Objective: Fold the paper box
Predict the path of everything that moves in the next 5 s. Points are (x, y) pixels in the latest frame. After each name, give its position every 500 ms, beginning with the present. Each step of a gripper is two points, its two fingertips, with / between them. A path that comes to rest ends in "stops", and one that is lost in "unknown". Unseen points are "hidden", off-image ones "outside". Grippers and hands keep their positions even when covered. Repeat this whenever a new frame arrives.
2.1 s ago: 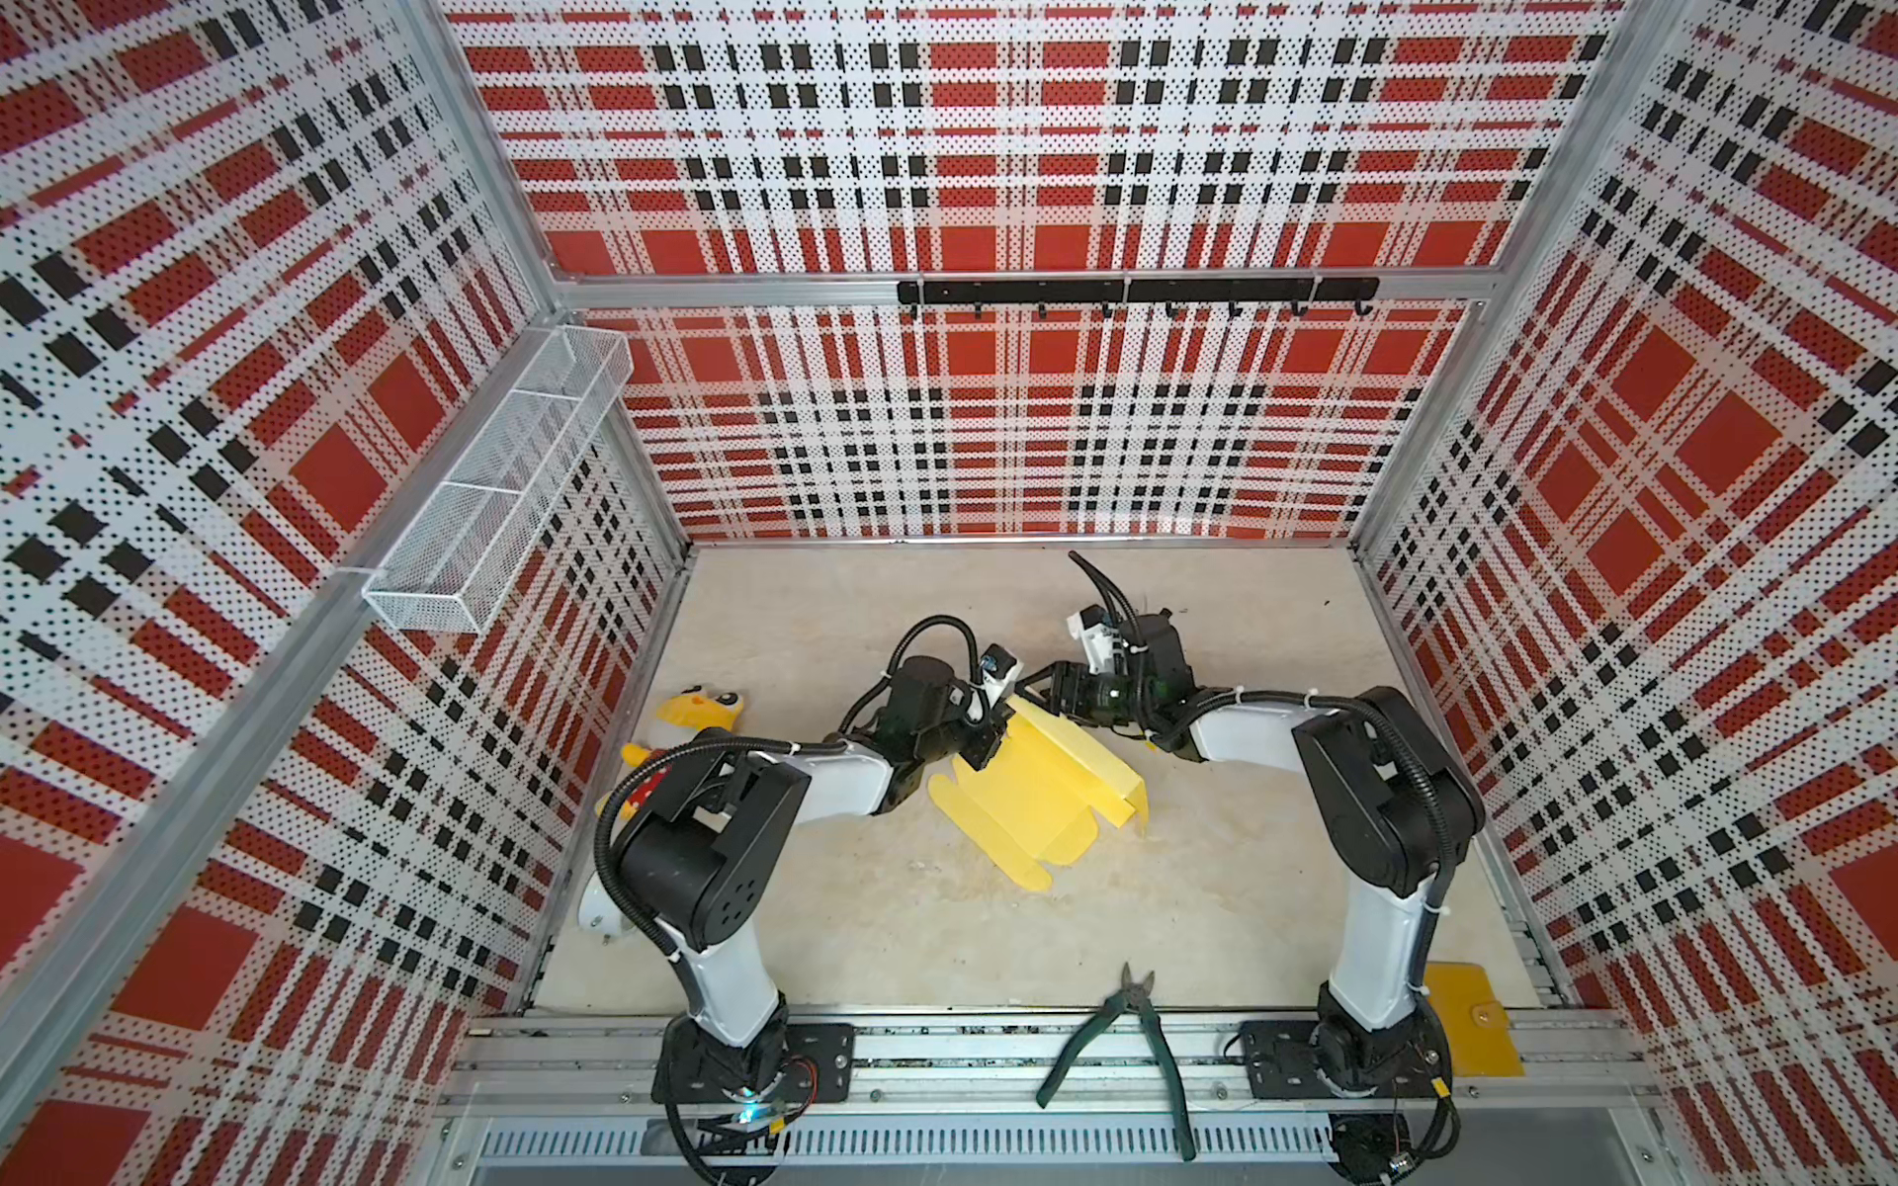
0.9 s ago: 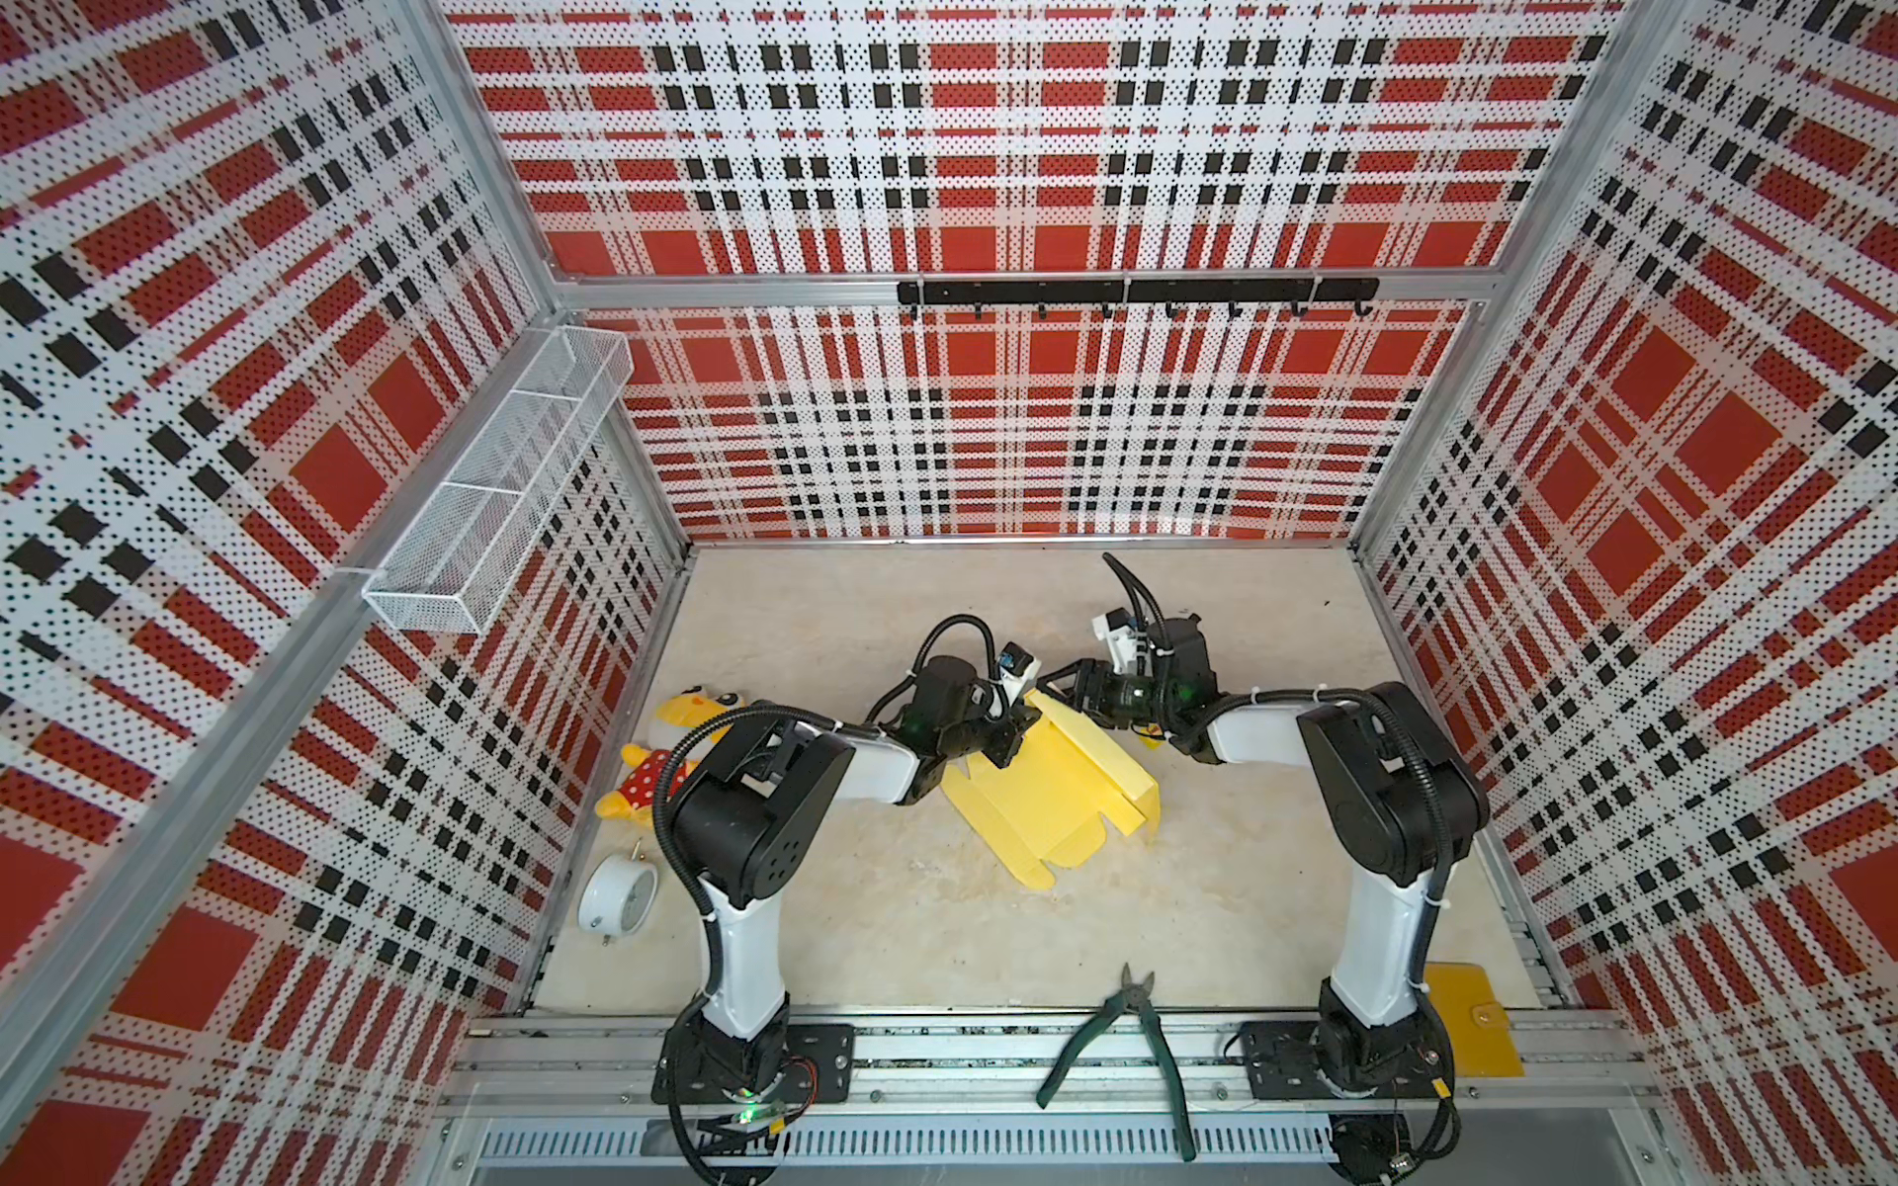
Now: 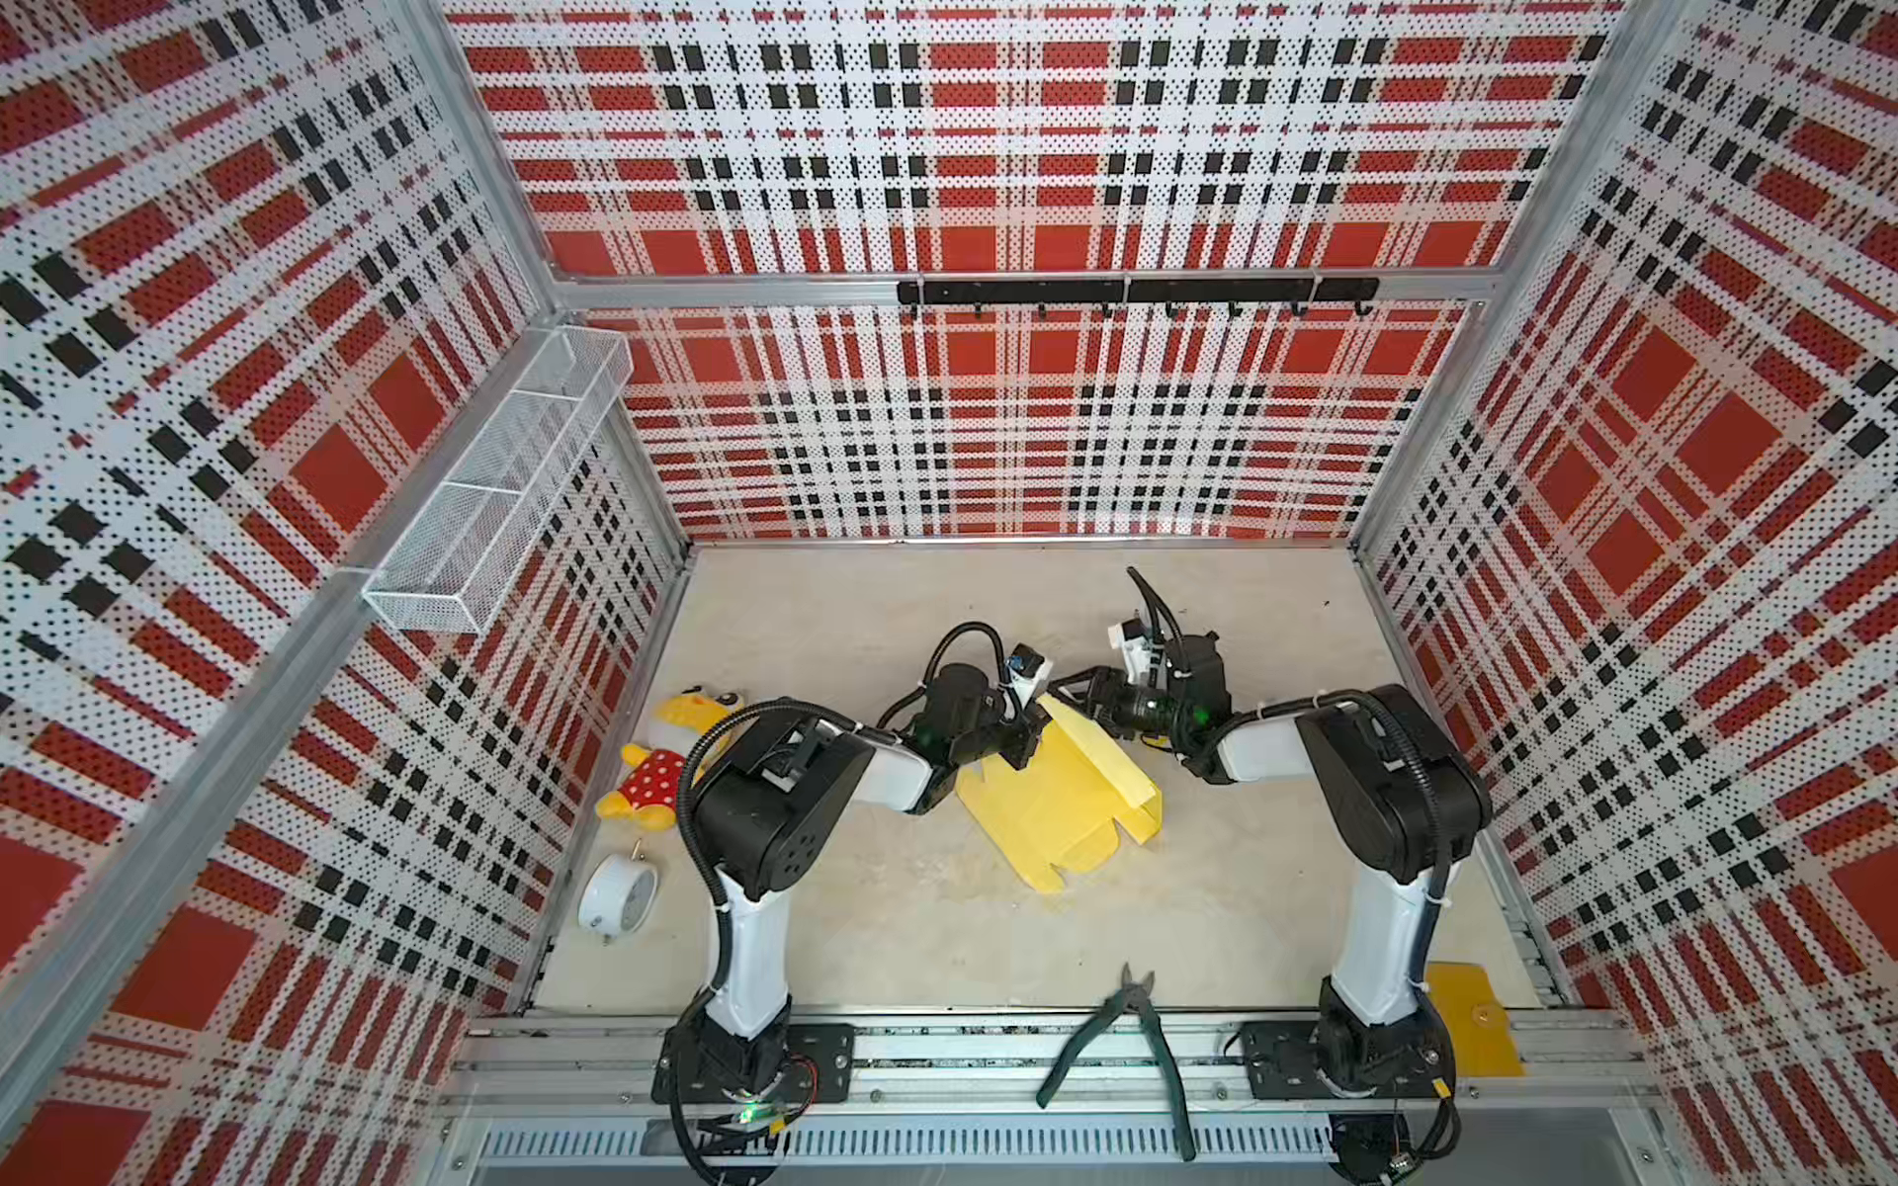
yellow paper box: (1059, 795) (1062, 801) (1071, 810) (1070, 815) (1067, 812) (1073, 814) (1075, 813) (1078, 802) (1079, 767) (1051, 744) (983, 759)
robot's left gripper: (1056, 708)/(1057, 710) (1059, 713)/(1065, 719) (1060, 724)/(1061, 725) (1059, 731)/(1060, 732) (1059, 718)/(1072, 730) (1063, 720)/(1065, 722) (1057, 724)/(1059, 726) (1055, 712)/(1057, 713) (1055, 670)/(1057, 671) (1037, 642)/(1039, 644) (1020, 658)/(1020, 661)
robot's right gripper: (1048, 690)/(1061, 702) (1049, 695)/(1062, 707) (1049, 697)/(1061, 710) (1048, 699)/(1060, 713) (1048, 699)/(1061, 712) (1051, 698)/(1064, 711) (1051, 699)/(1064, 712) (1099, 650)/(1115, 669) (1175, 671)/(1203, 687) (1183, 692)/(1216, 704) (1193, 710)/(1233, 720)

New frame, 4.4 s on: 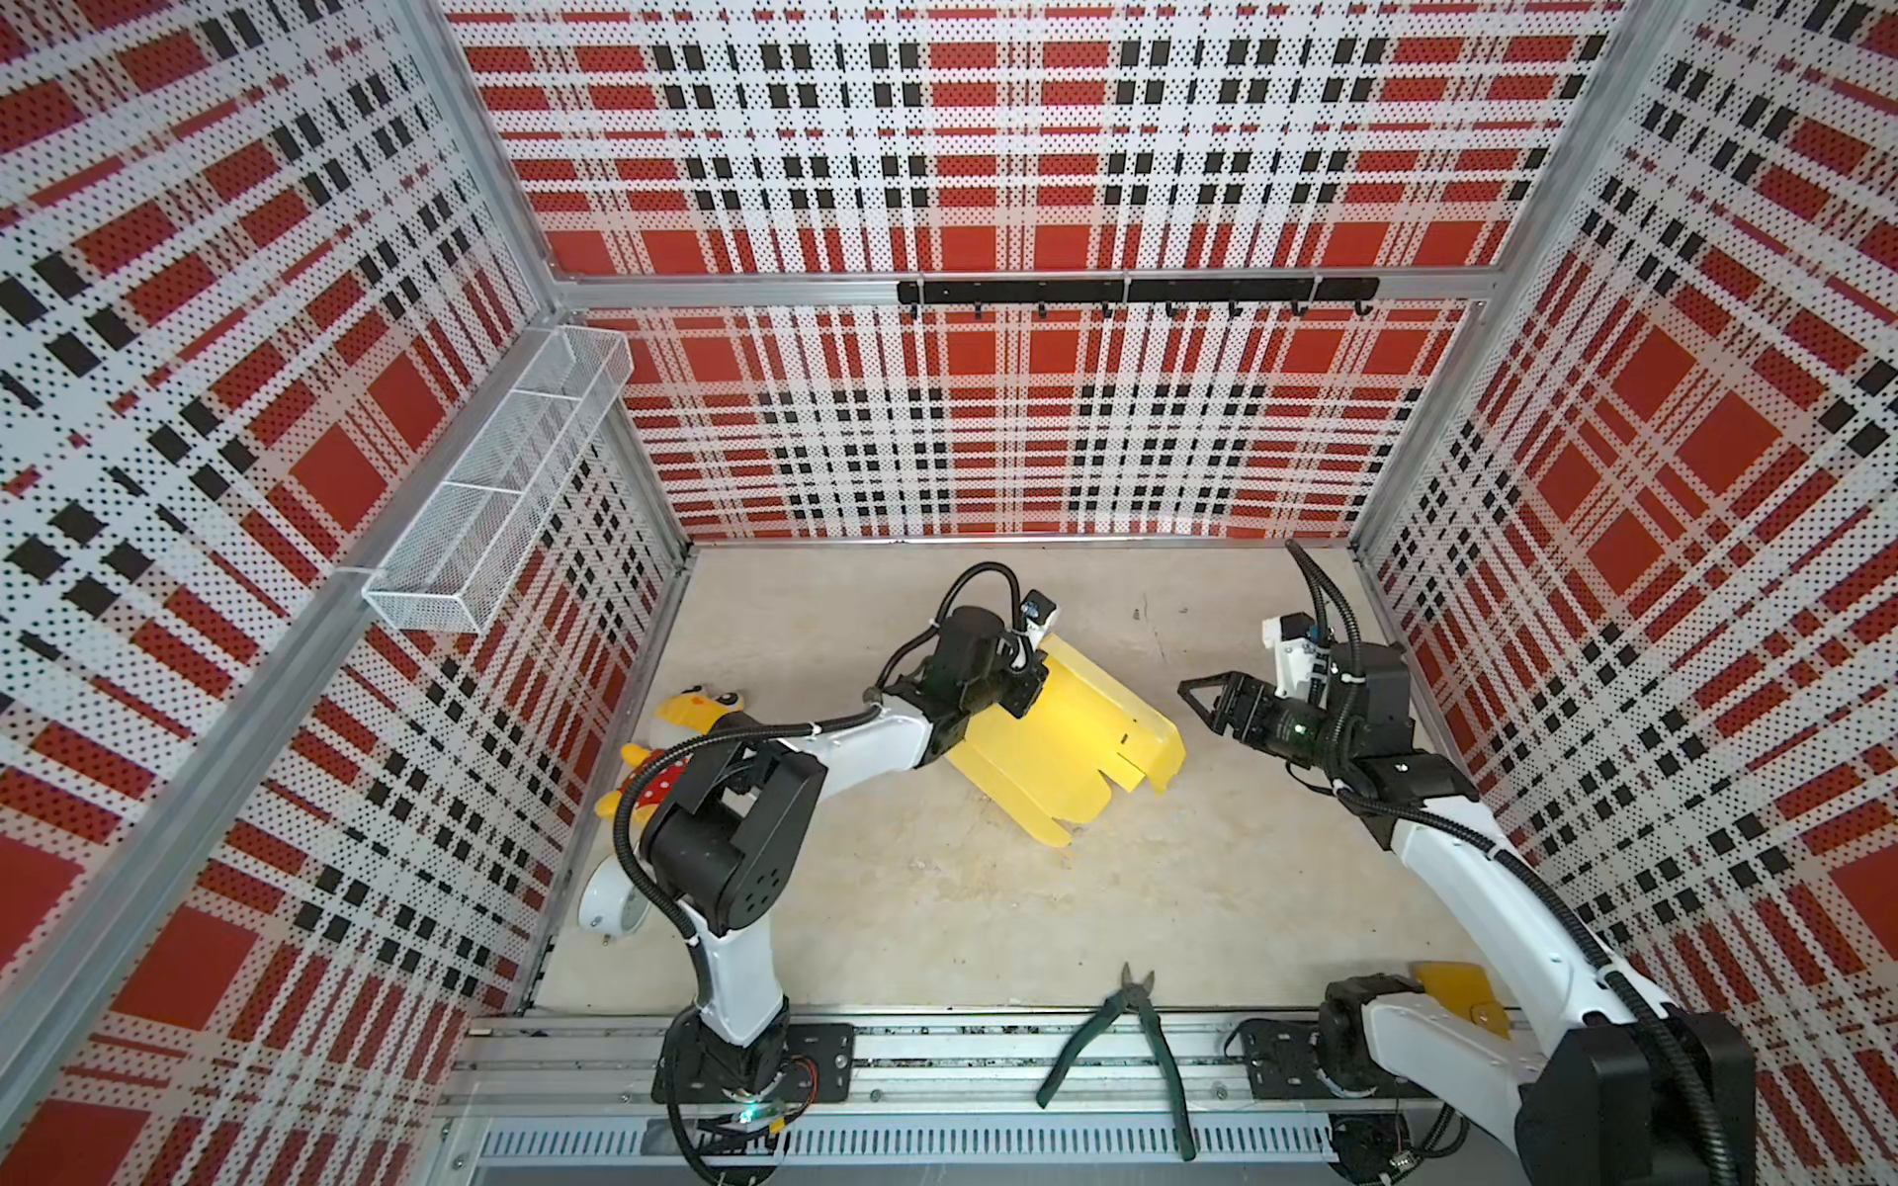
yellow paper box: (1065, 741) (996, 756) (928, 771) (949, 789) (955, 798) (956, 790) (958, 786) (958, 786) (958, 786) (958, 787) (980, 766)
robot's left gripper: (1039, 650)/(1041, 652) (1025, 641)/(1026, 644) (1006, 718)/(1003, 720) (1034, 759)/(1032, 760) (1077, 758)/(1032, 786) (1077, 750)/(1025, 784) (1101, 632)/(1079, 708) (986, 522)/(1048, 587) (812, 598)/(876, 590) (775, 643)/(822, 611) (769, 647)/(815, 613)
robot's right gripper: (1181, 688)/(1214, 702) (1190, 705)/(1229, 715) (1216, 727)/(1271, 739) (1255, 756)/(1323, 783) (1252, 769)/(1320, 800) (1225, 761)/(1290, 784) (1143, 734)/(1208, 733) (1068, 761)/(1122, 747) (1015, 767)/(1055, 749) (1018, 772)/(1048, 759) (1028, 765)/(1036, 762)

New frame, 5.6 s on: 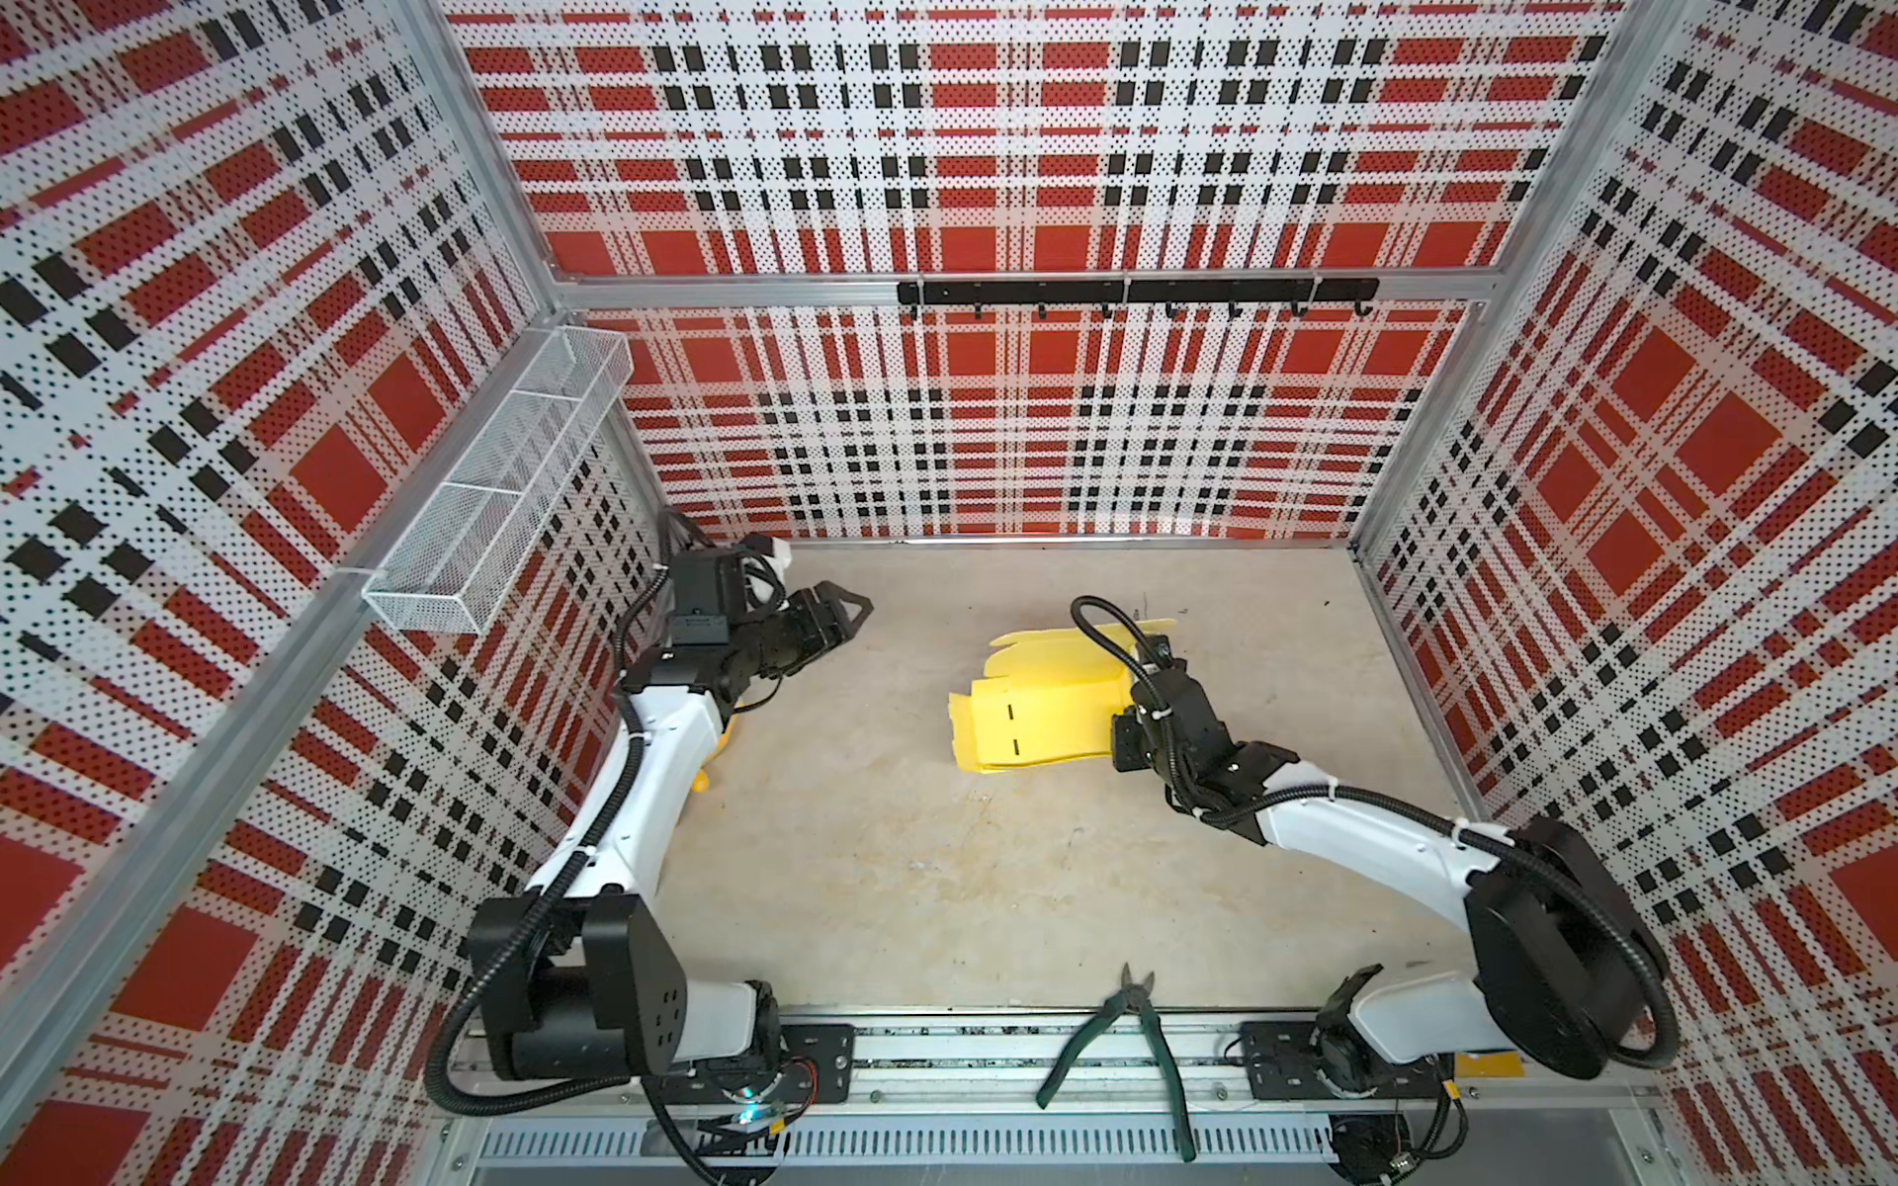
yellow paper box: (1047, 700) (1044, 706) (1041, 712) (1040, 687) (1033, 684) (1031, 678) (1029, 677) (1025, 677) (1020, 664) stops
robot's left gripper: (834, 628)/(869, 605) (933, 645)/(933, 645) (965, 665)/(965, 665) (966, 666)/(966, 666) (974, 674)/(974, 674) (972, 671)/(972, 671) (953, 649)/(953, 649) (960, 655)/(960, 655) stops
robot's right gripper: (1126, 713)/(1128, 712) (1133, 730)/(1135, 729) (1119, 721)/(1121, 721) (1119, 703)/(1121, 703) (1122, 702)/(1125, 702) (1112, 700)/(1114, 700) (1103, 697)/(1105, 697) (1105, 692)/(1107, 692) (1095, 683)/(1098, 683) (1086, 682)/(1088, 682) (1074, 684)/(1076, 684)

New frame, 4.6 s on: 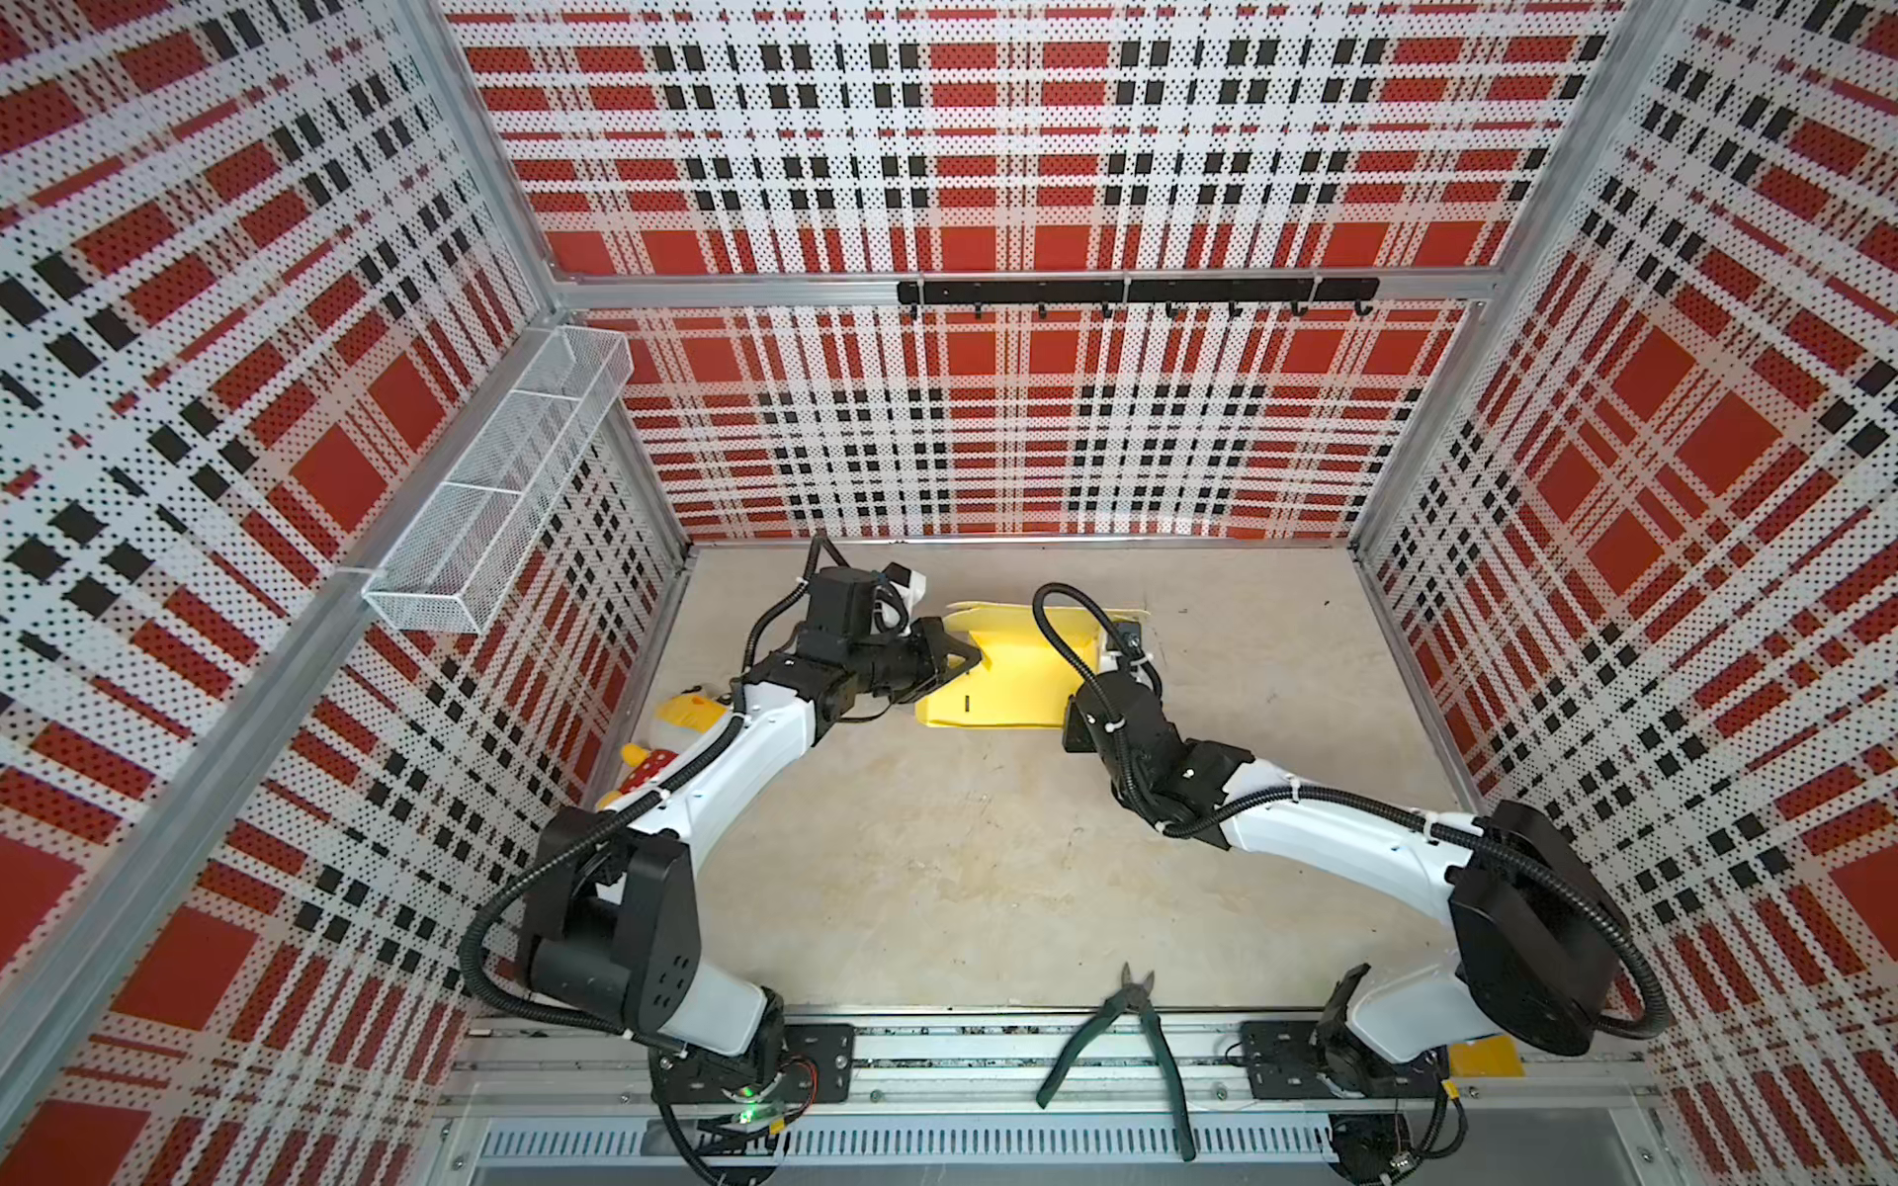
yellow paper box: (1017, 664) (1012, 667) (1056, 647) (1094, 631) (1122, 605) (1108, 604) (1094, 605) (1080, 602) (1063, 611) (1064, 615) (1102, 618)
robot's left gripper: (979, 656)/(979, 656) (968, 652)/(968, 652) (960, 646)/(960, 646) (978, 657)/(978, 657) (993, 663)/(993, 663) (1000, 650)/(1000, 650) (1005, 637)/(1005, 637) (1002, 637)/(1002, 637) (1001, 632)/(1001, 632) (1016, 644)/(1016, 644) (1026, 639)/(1035, 639)
robot's right gripper: (1084, 685)/(1087, 685) (1072, 684)/(1075, 684) (1106, 679)/(1109, 679) (1154, 666)/(1157, 666) (1172, 648)/(1175, 649) (1157, 650)/(1159, 651) (1143, 650)/(1146, 651) (1125, 646)/(1127, 647) (1106, 648)/(1109, 649) (1101, 650)/(1103, 650) (1167, 658)/(1169, 659)

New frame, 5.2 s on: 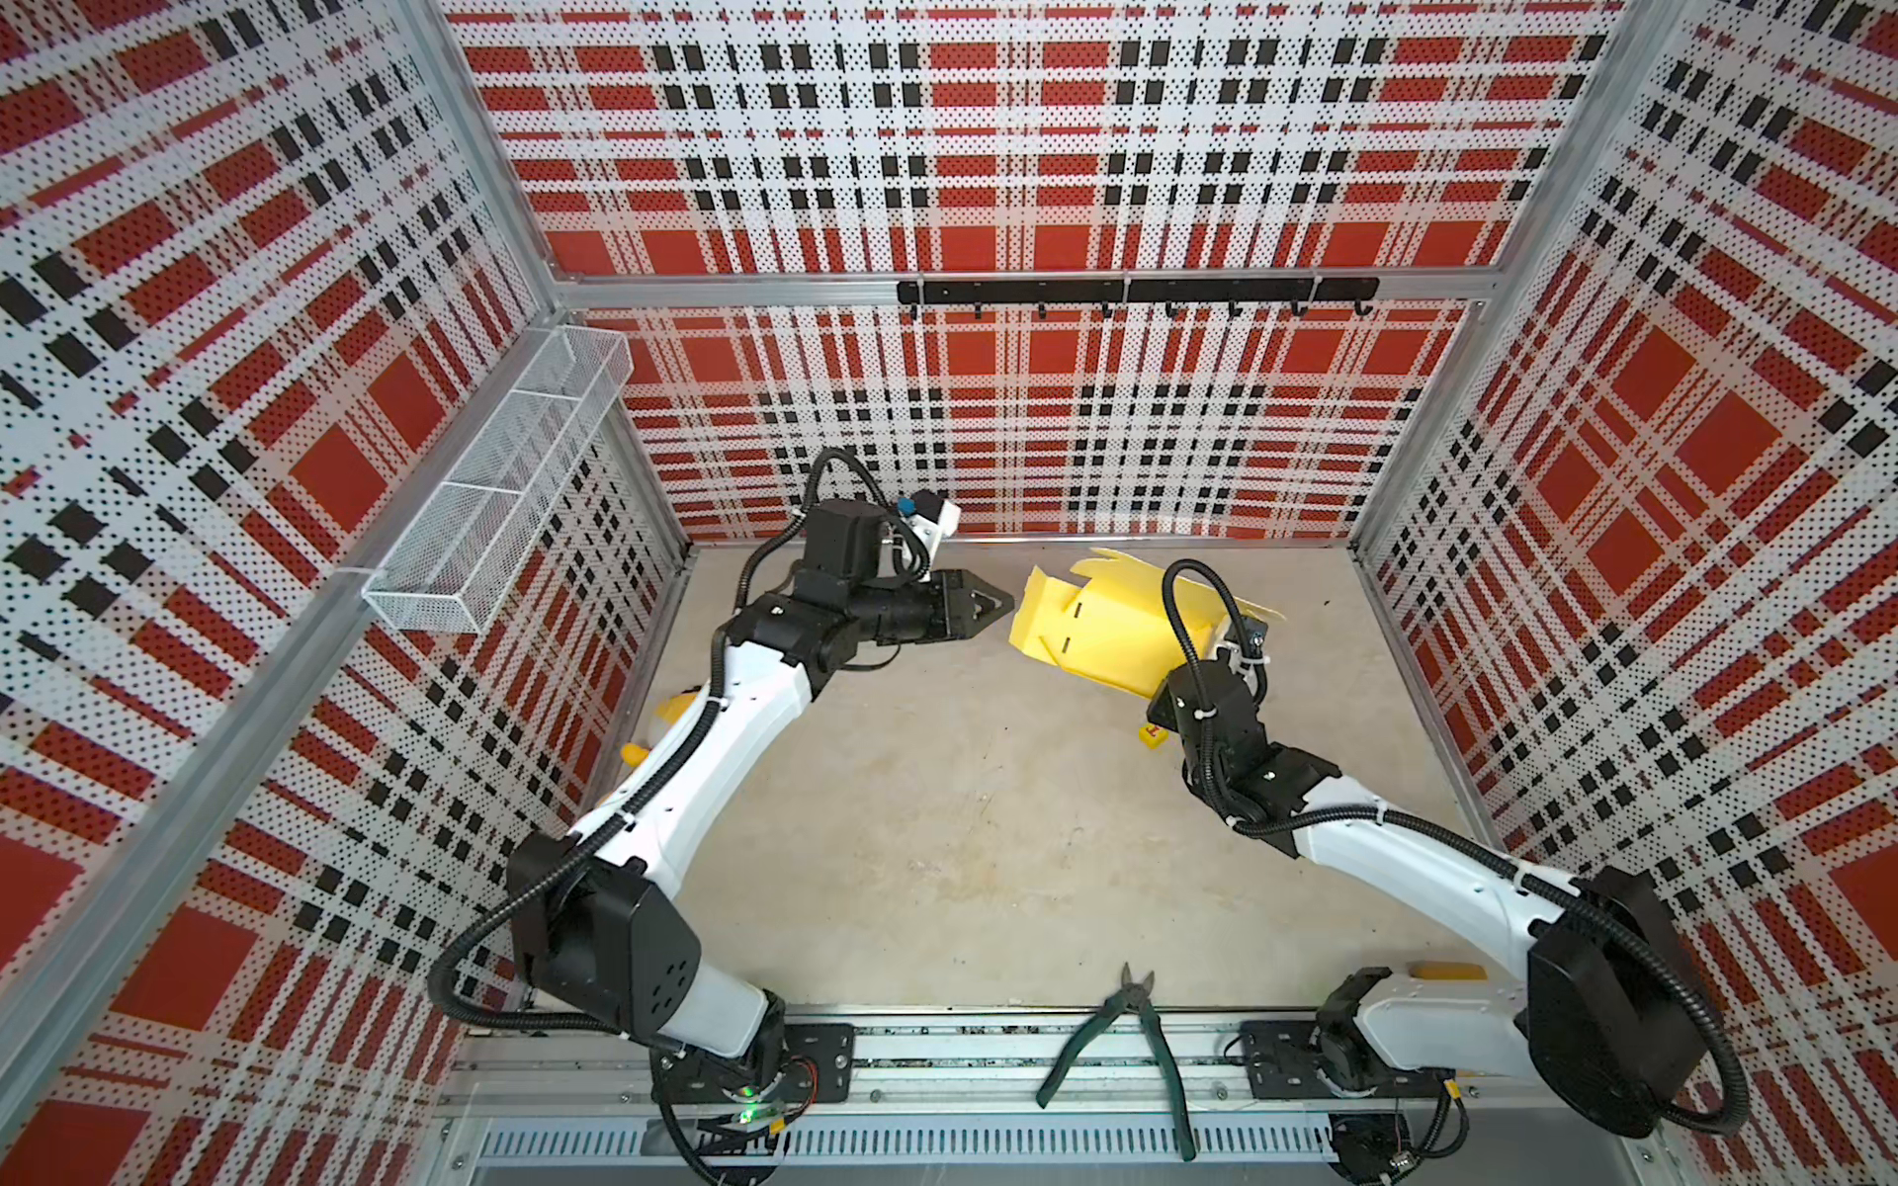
yellow paper box: (1130, 623) (1097, 611) (1109, 599) (1114, 599) (1112, 602) (1115, 608) (1112, 596) (1109, 593) (1089, 600) (1068, 619) (1056, 636)
robot's left gripper: (992, 604)/(1009, 602) (941, 620)/(968, 604) (974, 619)/(992, 604) (988, 625)/(1007, 611) (1004, 632)/(1019, 622) (1018, 643)/(1031, 635) (1014, 646)/(1030, 640) (1017, 653)/(1034, 649) (998, 648)/(1016, 646) (986, 649)/(1003, 648) (981, 650)/(999, 647)
robot's right gripper: (1188, 666)/(1191, 667) (1140, 644)/(1142, 644) (1139, 638)/(1141, 638) (1138, 642)/(1140, 642) (1128, 647)/(1130, 647) (1133, 663)/(1136, 664) (1130, 661)/(1133, 662) (1123, 660)/(1126, 661) (1114, 665)/(1116, 665) stops

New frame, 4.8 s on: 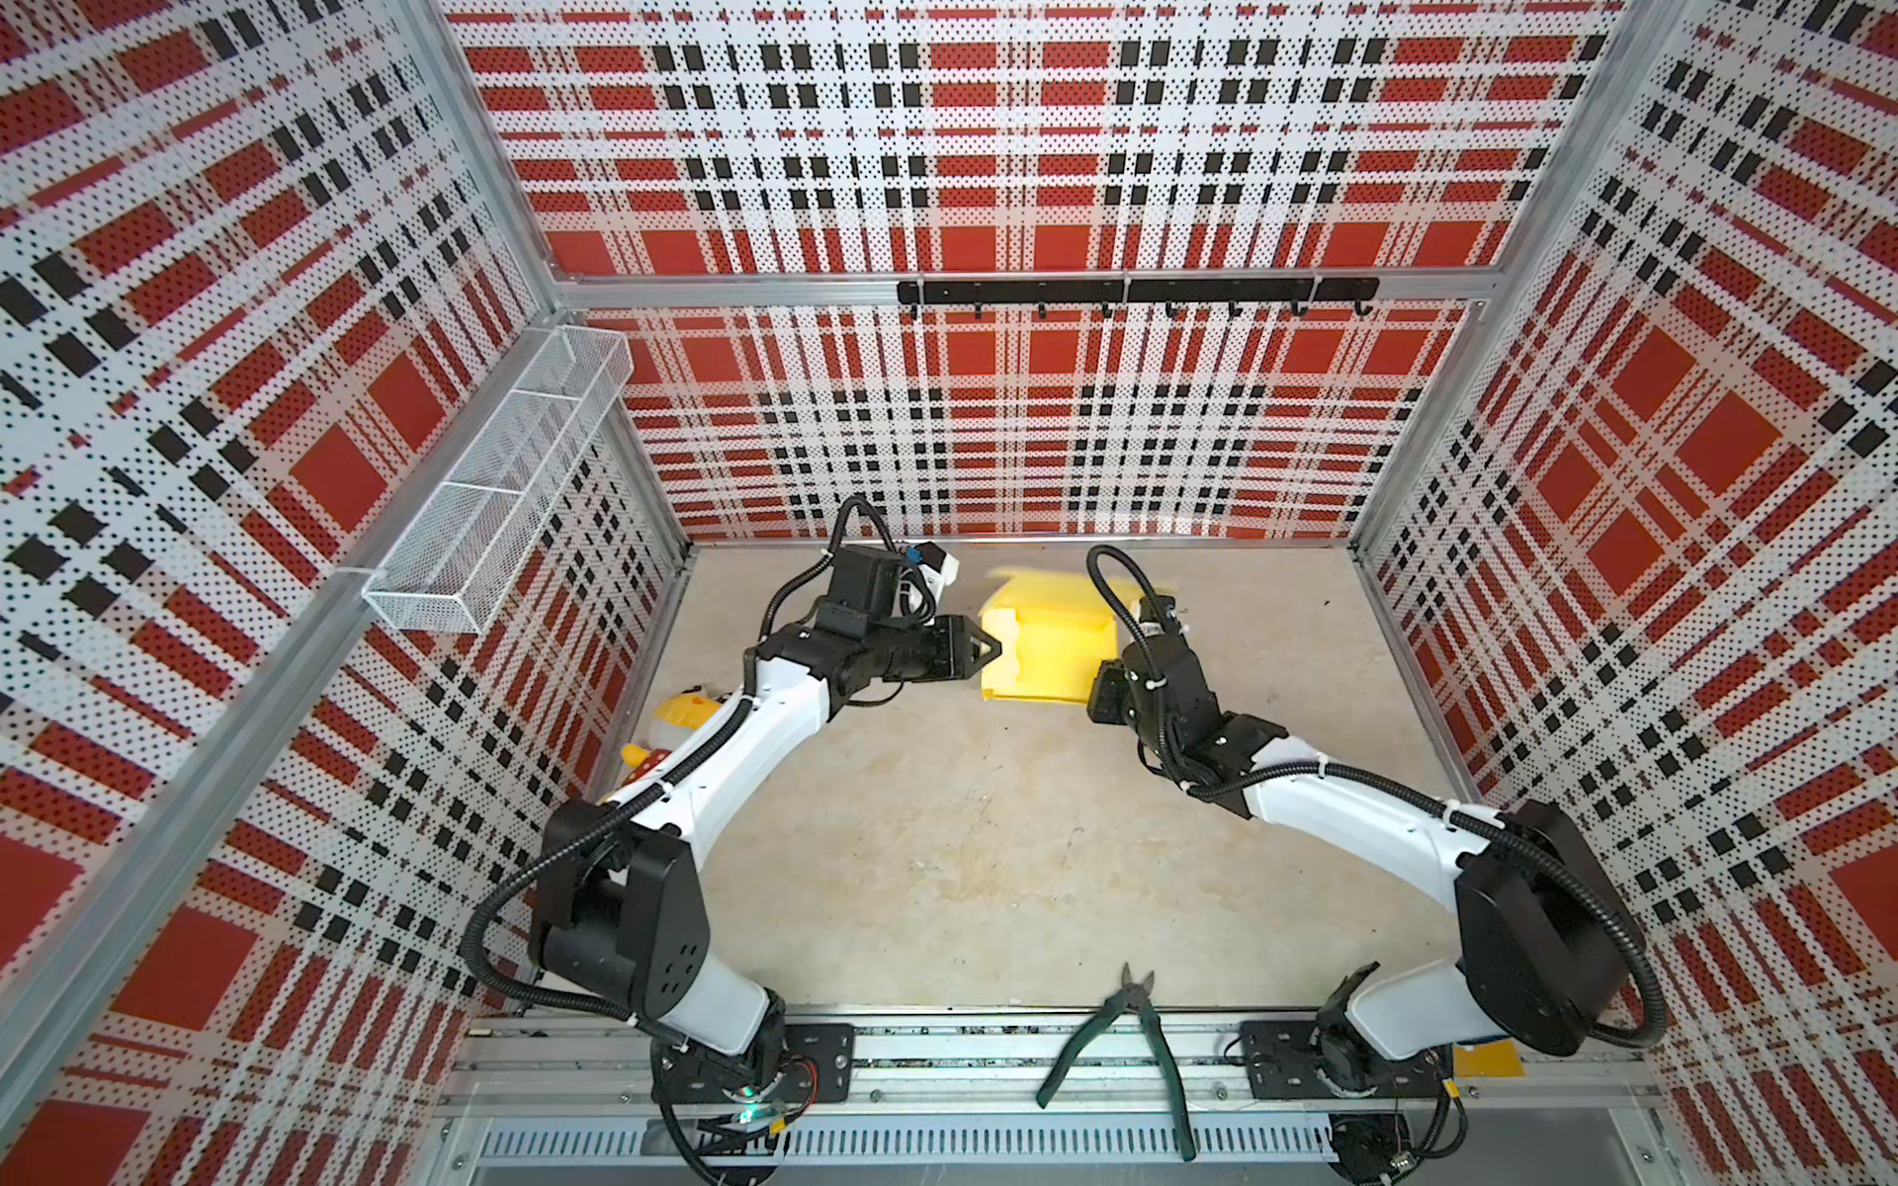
yellow paper box: (1056, 635) (1056, 637) (1026, 620) (1018, 609) (1034, 644) (1052, 686) (1075, 724) (1086, 735) stops
robot's left gripper: (979, 651)/(998, 648) (983, 651)/(998, 648) (962, 636)/(978, 635) (951, 632)/(961, 632) (955, 657)/(962, 658) (971, 690)/(977, 692) (1012, 733)/(1014, 734) (1024, 738)/(1026, 739) stops
robot's right gripper: (1102, 665)/(1104, 665) (1103, 659)/(1105, 659) (1082, 645)/(1085, 645) (1069, 649)/(1072, 649) (1034, 668)/(1078, 675) (1120, 727)/(1191, 740) (1183, 709)/(1257, 725) (1105, 705)/(1174, 688) (1123, 683)/(1180, 662) (1123, 698)/(1138, 691) (1134, 698)/(1136, 697)

